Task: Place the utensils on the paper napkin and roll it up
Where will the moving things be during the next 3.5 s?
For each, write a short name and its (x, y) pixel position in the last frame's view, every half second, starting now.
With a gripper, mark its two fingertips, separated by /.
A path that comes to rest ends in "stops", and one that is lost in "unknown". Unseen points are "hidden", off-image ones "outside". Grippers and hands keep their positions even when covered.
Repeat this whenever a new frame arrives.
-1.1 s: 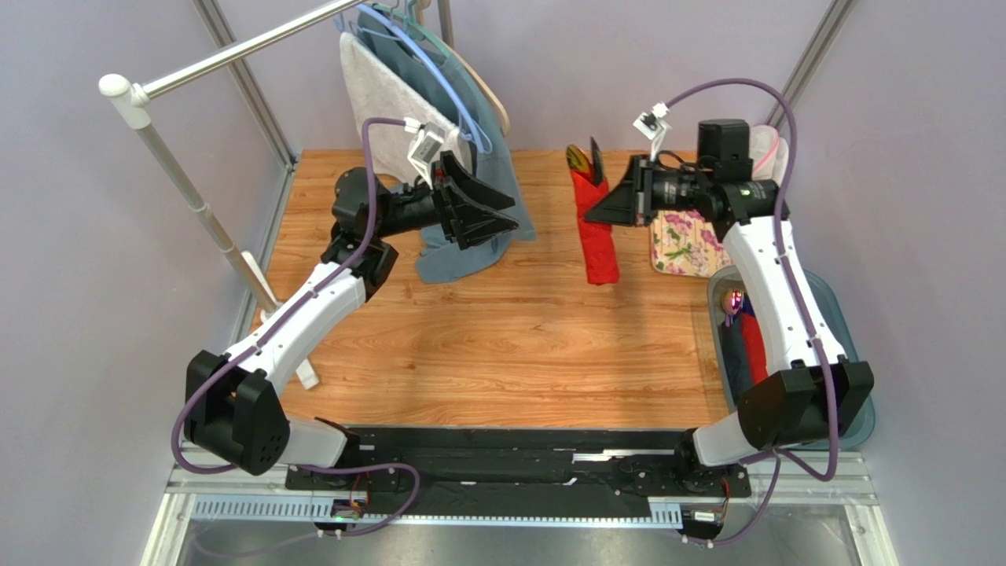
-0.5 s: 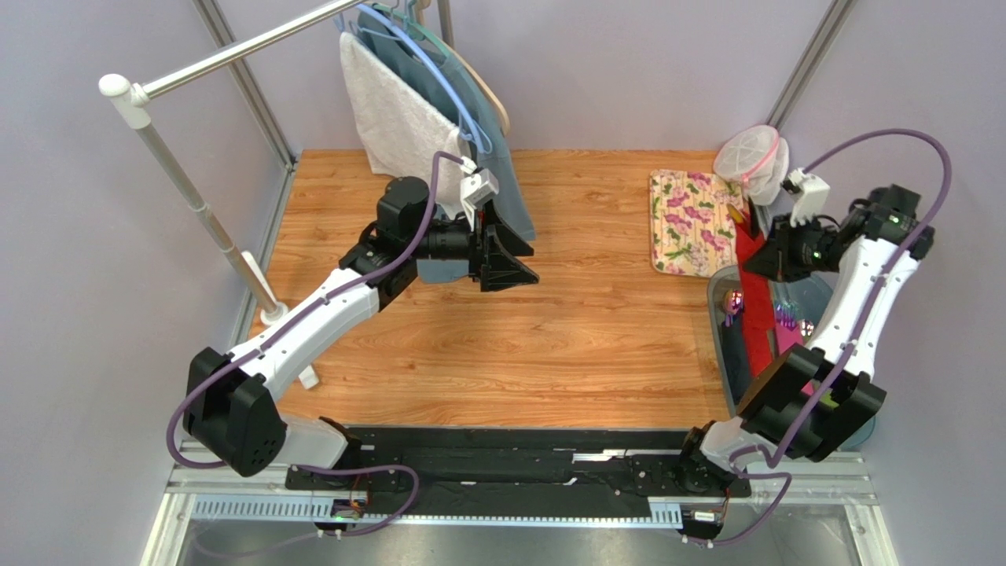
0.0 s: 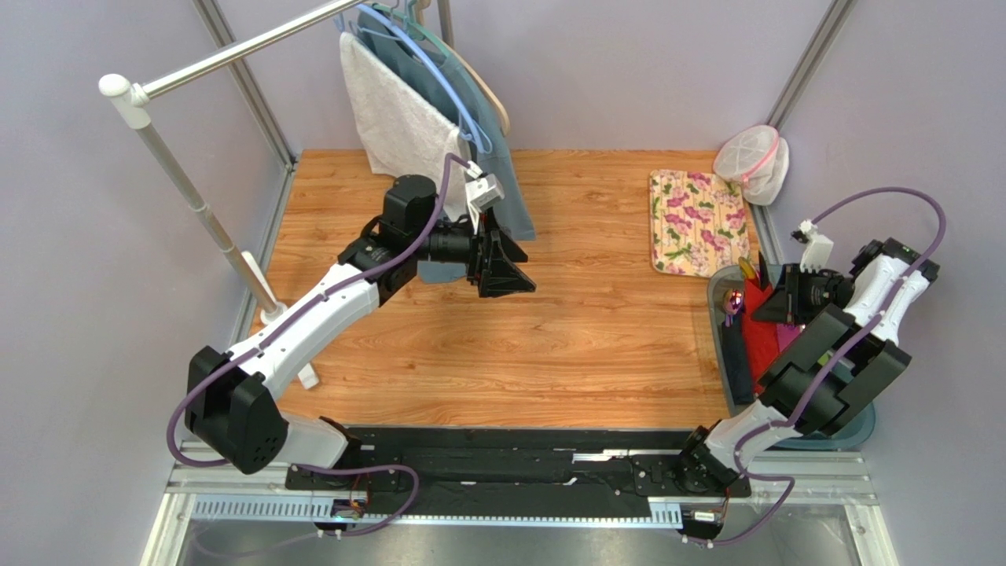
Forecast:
red napkin roll with utensils: (761, 322) (755, 330) (751, 338) stops
robot's left gripper: (528, 259)/(536, 286) (521, 269)/(531, 295) (521, 273)/(531, 298) (521, 272)/(531, 297) (523, 268)/(533, 293) (524, 267)/(535, 291) (518, 259)/(531, 284) (487, 239)/(506, 263)
robot's right gripper: (755, 316)/(756, 316) (747, 328)/(747, 328) (732, 338)/(732, 339) (725, 345)/(726, 346) (723, 348)/(727, 350) (726, 346)/(735, 349) (726, 342)/(745, 347) (707, 292)/(741, 292)

